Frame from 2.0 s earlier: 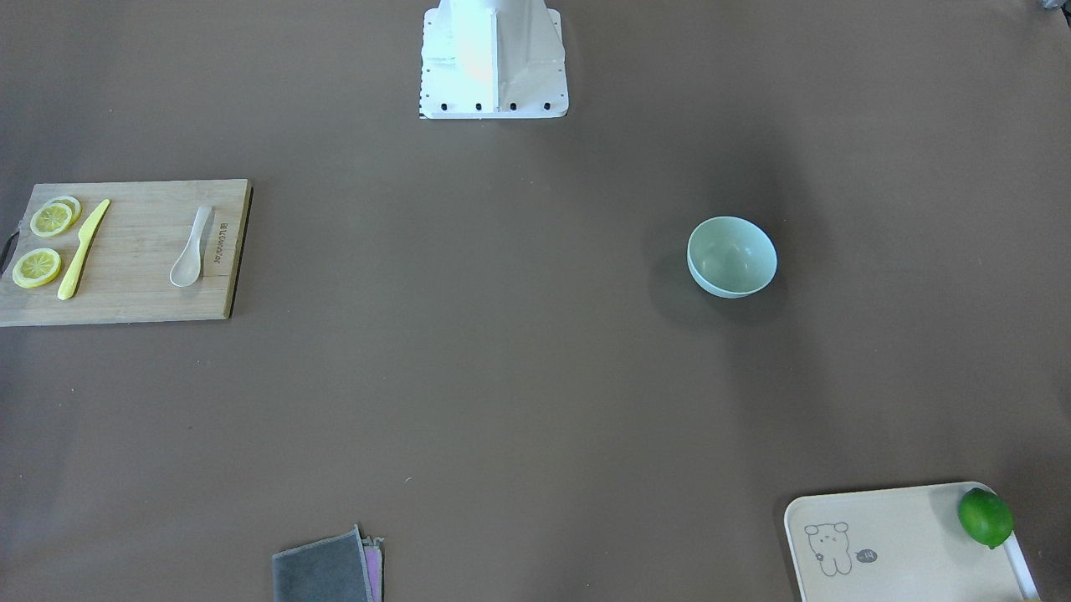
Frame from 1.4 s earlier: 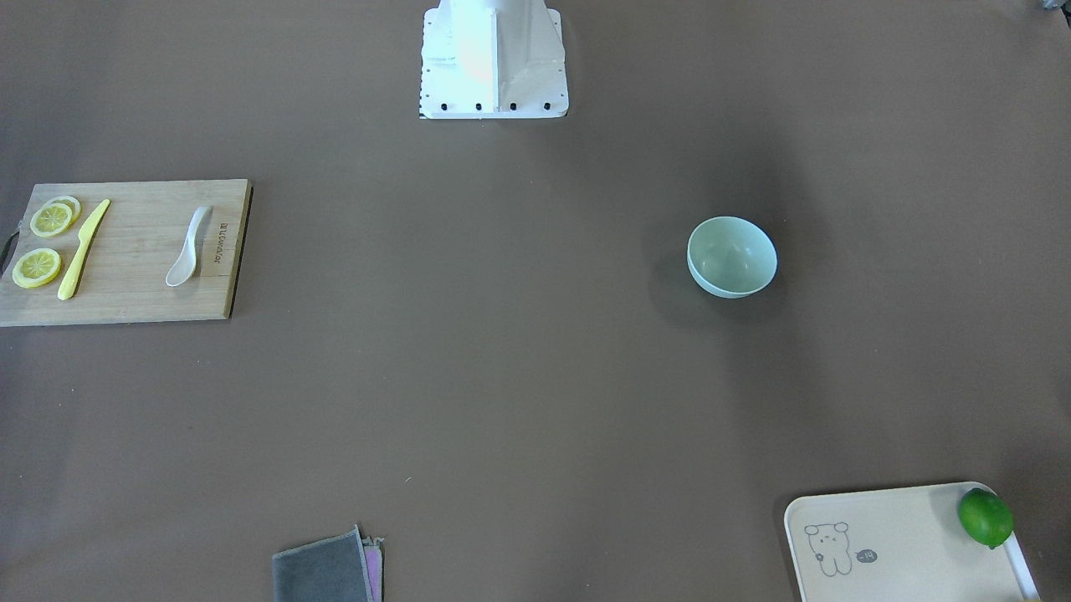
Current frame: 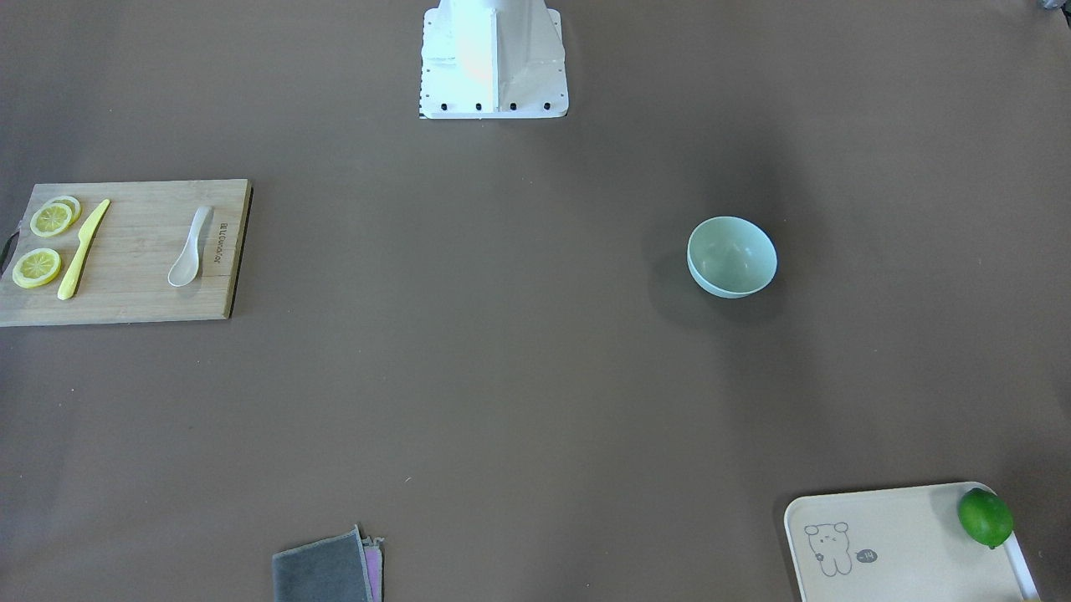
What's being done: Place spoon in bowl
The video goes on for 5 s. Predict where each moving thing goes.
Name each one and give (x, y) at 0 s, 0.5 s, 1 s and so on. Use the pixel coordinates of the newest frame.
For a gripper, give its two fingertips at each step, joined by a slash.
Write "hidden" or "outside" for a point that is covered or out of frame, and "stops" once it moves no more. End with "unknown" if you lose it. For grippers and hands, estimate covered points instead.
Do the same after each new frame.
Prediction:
pale green bowl: (731, 258) (731, 258) (731, 258) (730, 258) (727, 258) (714, 253) (692, 246) (623, 254) (551, 264) (510, 265) (489, 270)
robot's left gripper: outside outside/(1010, 244) (859, 263)/(811, 244) (777, 255)/(730, 239) (777, 255)/(734, 241) (757, 254)/(747, 251) (736, 253)/(734, 252) (663, 268)/(661, 267) (593, 270)/(591, 270) (538, 267)/(536, 267) (540, 270)/(519, 268)

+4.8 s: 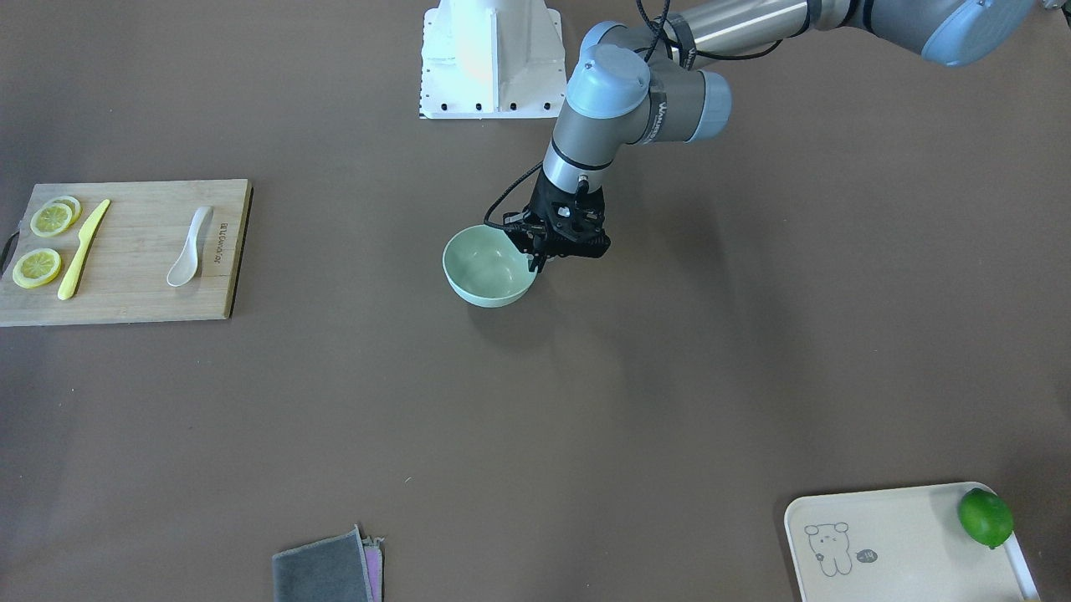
white soup spoon: (189, 249) (189, 249) (189, 249) (189, 249) (189, 249) (189, 249) (193, 249) (198, 249) (202, 249) (303, 248) (418, 247)
robot's left gripper: (534, 270)/(530, 270) (563, 273)/(517, 266) (657, 292)/(595, 281) (724, 316)/(657, 303) (745, 331)/(678, 318) (746, 332)/(679, 319) (746, 332)/(679, 319) (746, 333)/(679, 320) (754, 335)/(687, 322) (870, 354)/(797, 340) (926, 365)/(850, 353)
robot's right gripper: outside outside (40, 214)/outside (167, 222)/(108, 222) (204, 226)/(147, 224) (229, 236)/(175, 234) (221, 239)/(187, 238) (210, 238)/(197, 238) (220, 233)/(210, 233) (330, 234)/(318, 233) (479, 230)/(468, 230)

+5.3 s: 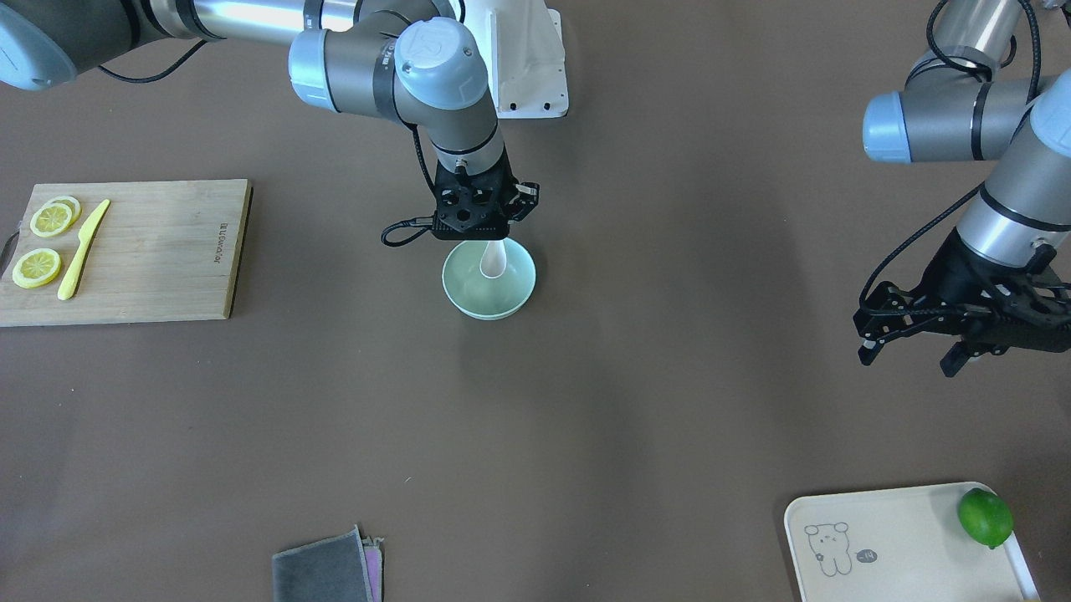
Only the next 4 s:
white soup spoon: (494, 246) (488, 253) (482, 261) stops
robot's left gripper: (940, 371)/(864, 359) (945, 372)/(869, 362) (944, 374)/(867, 362) (939, 377)/(862, 364) (939, 379)/(860, 366) (954, 369)/(878, 359) (994, 337)/(924, 329) outside/(1057, 283) outside
robot's right gripper: (507, 230)/(497, 230) (504, 234)/(494, 234) (495, 248)/(484, 248) (515, 252)/(462, 249) (396, 303)/(326, 308) (34, 341)/outside outside outside outside

